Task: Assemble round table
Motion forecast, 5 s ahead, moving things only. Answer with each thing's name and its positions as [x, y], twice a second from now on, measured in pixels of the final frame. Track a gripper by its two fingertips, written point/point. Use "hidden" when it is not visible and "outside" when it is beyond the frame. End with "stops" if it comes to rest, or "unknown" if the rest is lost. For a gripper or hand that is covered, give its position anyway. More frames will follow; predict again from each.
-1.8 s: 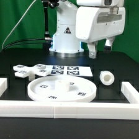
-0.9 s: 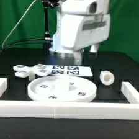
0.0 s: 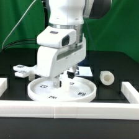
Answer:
white round tabletop: [62, 89] [62, 89] [62, 90] [63, 90] [73, 92] [83, 93] [90, 94] [91, 94] stops
gripper: [59, 86]/[70, 79] [57, 91]/[68, 82] [57, 90]/[65, 85] [58, 90]/[65, 85] [75, 94]/[81, 88] [82, 95]/[87, 89] [87, 95]/[92, 89] [86, 96]/[95, 87] [92, 72]/[107, 68] [104, 71]/[120, 68] [102, 67]/[120, 65]

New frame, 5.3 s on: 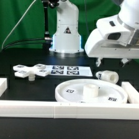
white cylindrical table leg: [108, 77] [108, 77] [108, 77] [109, 77] [111, 76] [110, 70] [107, 64] [104, 57] [104, 52] [101, 52] [95, 56]
gripper: [102, 66]/[120, 66] [99, 67]/[117, 67] [101, 74]/[118, 74] [102, 79]/[119, 79] [107, 79]/[117, 78] [106, 69]/[117, 69] [101, 61]/[112, 59] [97, 54]/[109, 52] [99, 54]/[111, 53] [98, 51]/[111, 50] [90, 50]/[104, 51]

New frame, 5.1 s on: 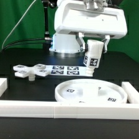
white cylindrical table leg: [93, 57] [95, 59] [96, 65] [97, 68] [96, 70] [95, 71] [94, 71] [93, 73] stops
gripper: [88, 51]/[102, 51] [88, 55]/[101, 55] [89, 59]/[102, 60] [91, 64]/[104, 64] [90, 64]/[104, 64] [88, 65]/[102, 65] [88, 68]/[101, 68] [89, 69]/[102, 69] [84, 63]/[105, 63] [84, 59]/[105, 60] [82, 61]/[103, 61]

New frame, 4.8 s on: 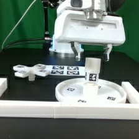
gripper: [82, 61]/[103, 61] [87, 61]/[107, 59] [82, 64]/[103, 61] [84, 67]/[99, 65] [85, 67]/[98, 65] [85, 66]/[99, 66] [87, 66]/[100, 67] [89, 66]/[97, 67] [94, 66]/[98, 68] [89, 66]/[103, 68] [86, 67]/[106, 67]

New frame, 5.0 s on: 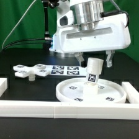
gripper: [86, 67]/[106, 67] [86, 67]/[110, 66] [87, 68]/[110, 65] [90, 67]/[109, 64] [93, 68]/[104, 65] [94, 71]/[98, 67] [94, 73]/[92, 68] [93, 73]/[92, 70] [90, 73]/[94, 70] [87, 73]/[97, 71] [85, 72]/[98, 71]

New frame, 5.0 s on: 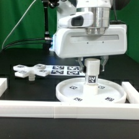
gripper: [85, 72]/[98, 71] [84, 72]/[99, 72] [86, 71]/[98, 73] [88, 71]/[96, 73] [86, 71]/[99, 74] [83, 71]/[104, 72] [82, 72]/[106, 71] [85, 73]/[106, 70] [86, 73]/[102, 69] [91, 74]/[99, 69] [94, 74]/[96, 68]

